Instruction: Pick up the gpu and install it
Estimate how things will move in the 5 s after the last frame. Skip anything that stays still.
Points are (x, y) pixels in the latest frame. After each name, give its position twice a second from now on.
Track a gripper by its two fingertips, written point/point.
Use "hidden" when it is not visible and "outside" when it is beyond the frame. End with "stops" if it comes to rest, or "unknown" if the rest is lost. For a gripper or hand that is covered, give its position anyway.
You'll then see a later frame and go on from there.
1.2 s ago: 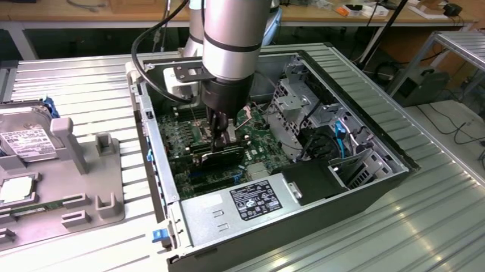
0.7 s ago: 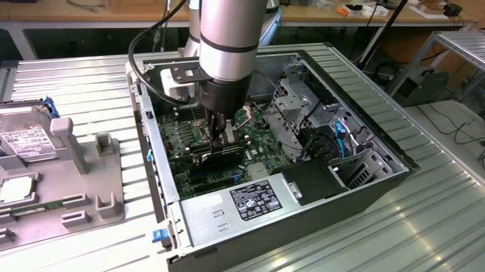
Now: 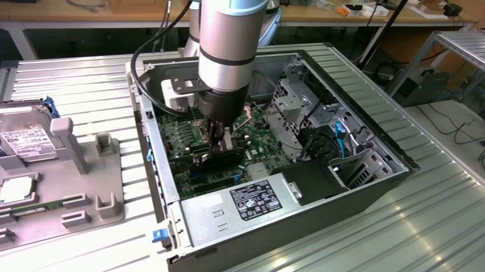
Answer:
gripper: (214, 155)/(214, 155) (213, 154)/(213, 155) (211, 150)/(212, 150) (206, 149)/(206, 149) (200, 148)/(200, 149) (194, 146)/(194, 146) (186, 147)/(186, 147) (176, 148)/(176, 148) (170, 145)/(170, 145) stops

